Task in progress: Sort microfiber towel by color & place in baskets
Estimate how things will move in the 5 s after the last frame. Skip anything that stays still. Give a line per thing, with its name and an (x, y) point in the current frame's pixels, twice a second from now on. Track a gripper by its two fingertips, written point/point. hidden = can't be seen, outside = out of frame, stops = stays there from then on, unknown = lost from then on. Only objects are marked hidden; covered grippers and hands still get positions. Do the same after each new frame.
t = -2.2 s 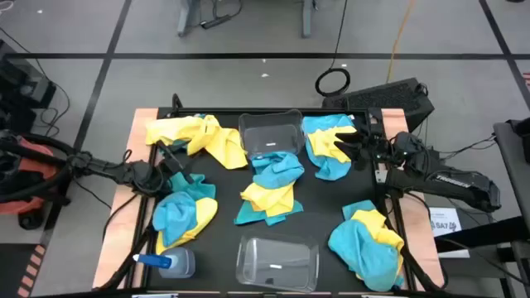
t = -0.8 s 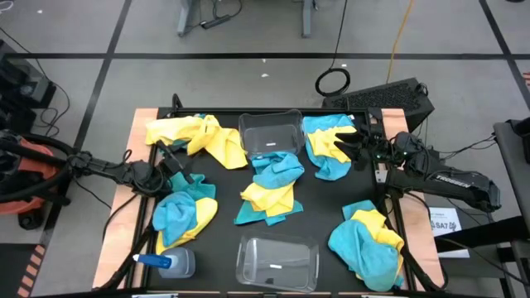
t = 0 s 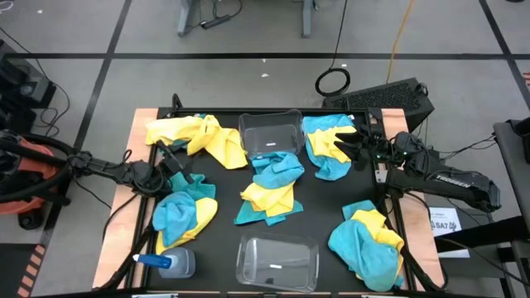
robot's right gripper: (333, 142)/(334, 135) (333, 142)/(334, 135) (333, 142)/(334, 135) (333, 142)/(334, 135) (333, 142)/(334, 135) (333, 142)/(334, 135) (333, 142)/(334, 135) (333, 141)/(334, 134) (333, 141)/(334, 135) (335, 139)/(336, 132) (333, 132)/(332, 123)

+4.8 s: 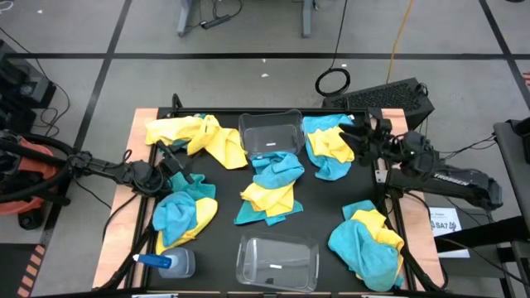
blue microfiber towel: (277, 170) (277, 170) (277, 170) (277, 170) (277, 170) (276, 170) (273, 171) (266, 159) (269, 178) (272, 188) (272, 188)
yellow microfiber towel: (270, 197) (270, 197) (270, 197) (270, 197) (270, 197) (270, 197) (269, 197) (258, 184) (272, 204) (277, 215) (277, 215)
robot's right gripper: (338, 132)/(337, 124) (314, 133)/(316, 121) (321, 139)/(325, 127) (310, 156)/(312, 144) (283, 175)/(282, 162) (279, 179)/(279, 169) (279, 175)/(279, 175) (275, 157)/(275, 157) (275, 180)/(275, 178) (275, 190)/(275, 188) (280, 200)/(277, 188)

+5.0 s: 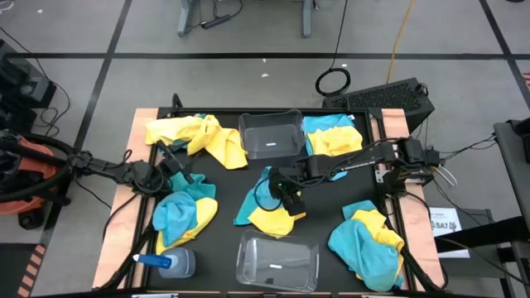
blue microfiber towel: (272, 188) (272, 188) (272, 187) (272, 186) (271, 183) (267, 161) (263, 116) (273, 140) stops
robot's right gripper: (280, 200)/(277, 188) (279, 191)/(279, 191) (280, 195)/(277, 185) (280, 188)/(278, 181) (281, 184)/(281, 184) (275, 150)/(275, 150) (278, 107)/(278, 107) (277, 125)/(277, 125) (274, 134)/(274, 134) (274, 135)/(274, 134) (274, 136)/(275, 124)

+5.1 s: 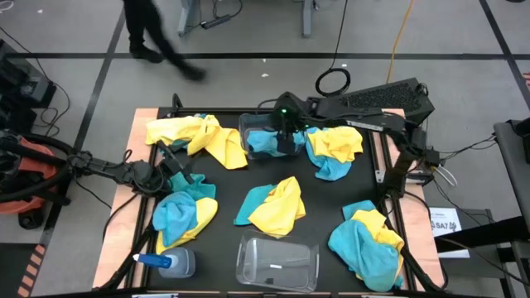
yellow microfiber towel: (278, 209) (278, 209) (278, 209) (277, 209) (275, 211) (267, 212) (268, 248) (286, 275) (284, 270) (282, 265) (283, 264)
robot's right gripper: (274, 136)/(276, 124) (286, 186)/(281, 172) (285, 211)/(279, 198) (285, 208)/(281, 196) (284, 207)/(284, 206) (276, 214)/(276, 214) (282, 250)/(282, 250) (293, 271)/(293, 271) (281, 263)/(281, 263) (284, 273)/(282, 272) (287, 268)/(276, 256)

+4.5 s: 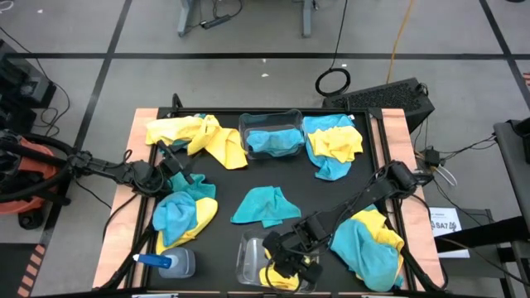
teal microfiber towel: (265, 207) (265, 207) (265, 207) (265, 207) (265, 207) (264, 206) (263, 190) (268, 150) (272, 133) stops
robot's right gripper: (284, 273)/(282, 272) (287, 268)/(276, 256) (279, 232)/(271, 219) (269, 211)/(263, 199) (267, 207)/(262, 195) (266, 203)/(264, 199) (262, 183)/(262, 183) (267, 136)/(266, 136) (280, 111)/(280, 110) (274, 127)/(274, 127) (274, 138)/(274, 135)

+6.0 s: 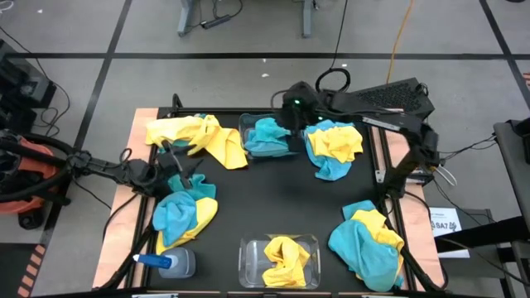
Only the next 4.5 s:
yellow microfiber towel: (219, 142) (219, 142) (219, 142) (219, 142) (220, 143) (226, 145) (237, 148) (247, 195) (247, 240) (260, 255)
robot's left gripper: (196, 145)/(203, 158) (196, 133)/(205, 146) (201, 123)/(211, 133) (196, 126)/(206, 133) (206, 138)/(208, 140) (217, 128)/(217, 128) (228, 135)/(228, 135) (236, 190)/(236, 190) (232, 227)/(232, 227) (255, 245)/(255, 245)
robot's right gripper: (277, 139)/(276, 123) (295, 159)/(291, 141) (303, 177)/(298, 159) (311, 192)/(305, 174) (310, 190)/(304, 172) (310, 190)/(305, 172) (313, 188)/(308, 170) (317, 178)/(315, 160) stops

